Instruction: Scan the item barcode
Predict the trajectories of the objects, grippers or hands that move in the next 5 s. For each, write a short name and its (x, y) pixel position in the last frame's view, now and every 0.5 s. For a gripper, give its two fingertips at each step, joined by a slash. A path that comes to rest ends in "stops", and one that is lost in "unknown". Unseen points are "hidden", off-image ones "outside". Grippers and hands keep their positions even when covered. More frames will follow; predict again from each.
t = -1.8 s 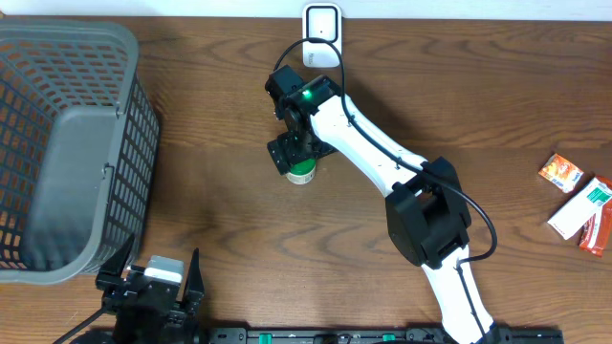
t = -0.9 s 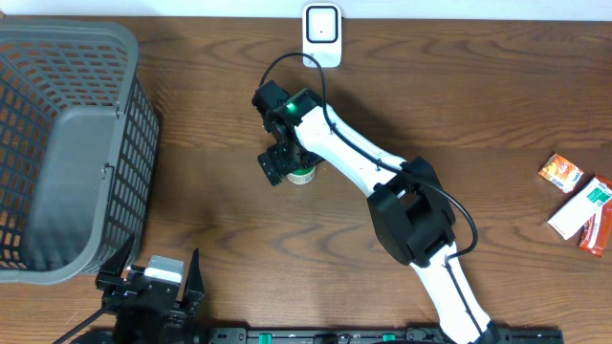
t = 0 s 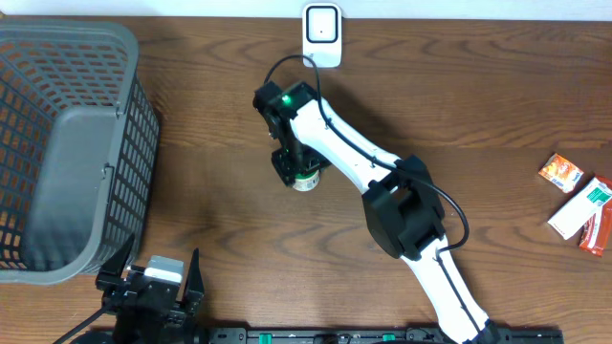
white bottle with green cap: (305, 175) (312, 162) (318, 147) hidden hidden hidden hidden hidden hidden (573, 137) (577, 137)
robot's right gripper: (292, 183)/(316, 171) (301, 155)/(331, 156) (302, 150)/(332, 155) (304, 74)/(333, 76) outside (301, 5)/(328, 2) (316, 13)/(343, 9) (406, 14)/(440, 13) (552, 75)/(582, 89) (573, 121)/(596, 140) (561, 125)/(594, 156)

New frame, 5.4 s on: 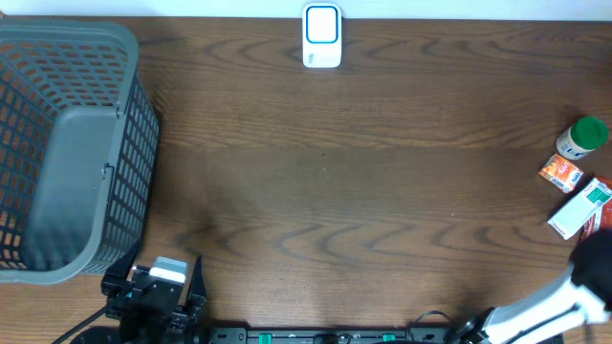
robot's right gripper: outside (571, 93)/outside (548, 196)/outside (526, 338)/outside (533, 337)/outside (455, 220)/(536, 172) (425, 219)/(484, 187) (428, 198)/(486, 178) (435, 199)/(489, 188) stops

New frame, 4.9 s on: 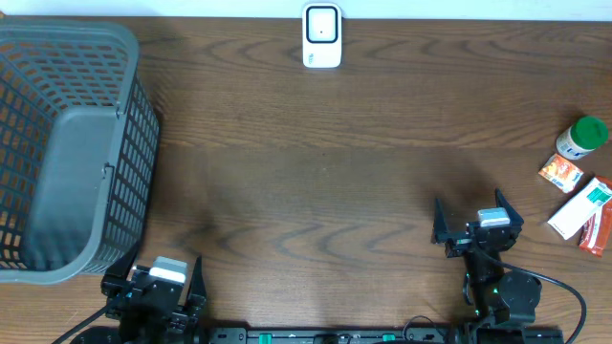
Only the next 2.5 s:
robot's left gripper: (144, 240)/(200, 257) (153, 232)/(207, 252) (164, 185)/(212, 190) (160, 194)/(204, 191) stops

